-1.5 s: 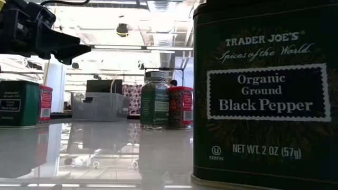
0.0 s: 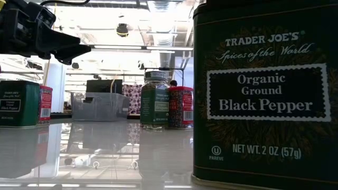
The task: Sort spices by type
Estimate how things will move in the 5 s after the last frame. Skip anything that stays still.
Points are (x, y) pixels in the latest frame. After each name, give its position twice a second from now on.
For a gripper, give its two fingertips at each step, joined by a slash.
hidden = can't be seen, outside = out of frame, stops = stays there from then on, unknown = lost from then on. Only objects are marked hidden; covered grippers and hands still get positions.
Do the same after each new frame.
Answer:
robot's left gripper: (89, 58)/(79, 52) (89, 58)/(79, 52) (89, 58)/(79, 52) (89, 58)/(79, 52) (89, 58)/(79, 52) (91, 45)/(84, 38) (92, 44)/(86, 36) (92, 50)/(85, 36) (95, 46)/(88, 33) (109, 61)/(102, 53) (73, 89)/(52, 84)

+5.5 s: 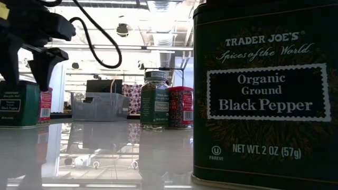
green black pepper tin: (17, 104) (17, 104) (17, 104) (17, 104) (39, 96) (75, 81) (112, 66) (111, 85) (110, 103) (109, 105) (108, 108)
red smoked paprika tin: (31, 105) (24, 105) (19, 105) stops
robot's left gripper: (42, 92)/(14, 87) (29, 94)/outside (26, 100)/outside (22, 100)/(9, 99) (39, 71)/(28, 68) (96, 49)/(92, 47) (114, 66)/(111, 65) (109, 91)/(107, 90) (111, 99)/(110, 98) (104, 106)/(103, 106) (106, 106)/(104, 106)

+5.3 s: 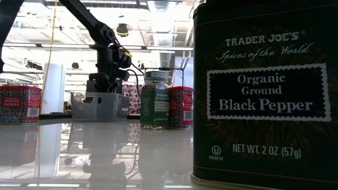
robot's left gripper: (108, 106)/(106, 106) (109, 106)/(107, 106) (109, 106)/(107, 106) (110, 106)/(107, 105) (110, 96)/(107, 96) (114, 65)/(114, 64) (117, 56)/(119, 53) (117, 57)/(120, 53) (110, 55)/(120, 55) (136, 39)/(147, 33) (156, 47)/(169, 41)

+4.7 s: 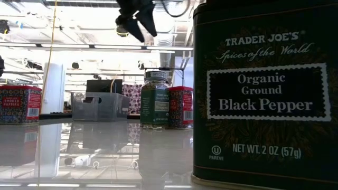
green-labelled oregano jar: (155, 101) (155, 101) (155, 101) (150, 104) (140, 110) (130, 116) stops
robot's left gripper: (145, 41)/(156, 36) (151, 56)/(165, 49) (144, 66)/(158, 61) (141, 72)/(160, 67) (145, 81)/(165, 75) (140, 82)/(158, 78) (143, 81)/(158, 77) (154, 70)/(160, 64) (174, 64)/(157, 63) (191, 57)/(169, 59) (193, 69)/(169, 71)

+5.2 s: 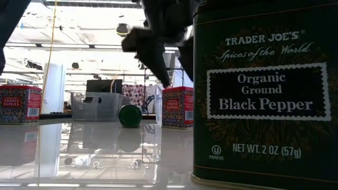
red smoked paprika tin: (178, 108) (178, 108) (178, 107) (181, 94) (179, 79) (172, 67) (175, 97) (175, 107) stops
robot's left gripper: (195, 84)/(170, 89) (192, 96)/(170, 101) (188, 100)/(170, 104) (187, 98)/(173, 100) (194, 45)/(191, 45) (172, 65)/(173, 63) (174, 94)/(174, 94) (175, 101)/(175, 102) (176, 100)/(177, 102) (176, 100)/(179, 101) (175, 100)/(179, 101)

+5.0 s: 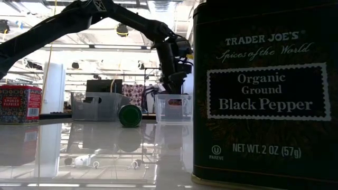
robot's left gripper: (175, 100)/(179, 101) (180, 89)/(185, 90) (182, 71)/(186, 67) (174, 78)/(179, 73) (130, 57)/(131, 49) (102, 52)/(99, 43) (95, 65)/(92, 57) stops
robot's right gripper: (273, 71)/(260, 78) (273, 71)/(260, 78) (273, 71)/(260, 78) (273, 71)/(260, 78) (273, 71)/(260, 78) (273, 71)/(260, 78) (272, 68)/(260, 78) (270, 67)/(260, 79) (263, 60)/(257, 71) (263, 55)/(264, 66) (316, 74)/(300, 75)

